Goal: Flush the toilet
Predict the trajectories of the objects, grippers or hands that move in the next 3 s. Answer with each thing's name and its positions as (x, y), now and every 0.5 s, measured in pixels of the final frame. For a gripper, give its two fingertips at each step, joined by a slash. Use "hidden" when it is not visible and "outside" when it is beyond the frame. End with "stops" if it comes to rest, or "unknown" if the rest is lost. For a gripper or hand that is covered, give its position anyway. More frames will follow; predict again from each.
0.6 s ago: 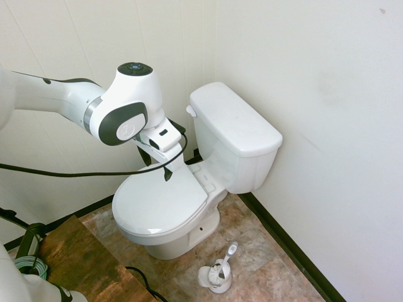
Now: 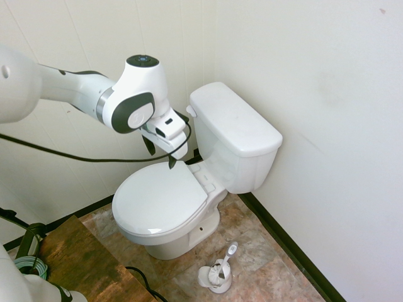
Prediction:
robot gripper: (152, 155)/(171, 169) (163, 129)/(177, 138) (174, 111)/(181, 116) (178, 109)/(181, 111) (183, 108)/(184, 109) (187, 109)/(188, 109) (188, 112)/(189, 113)

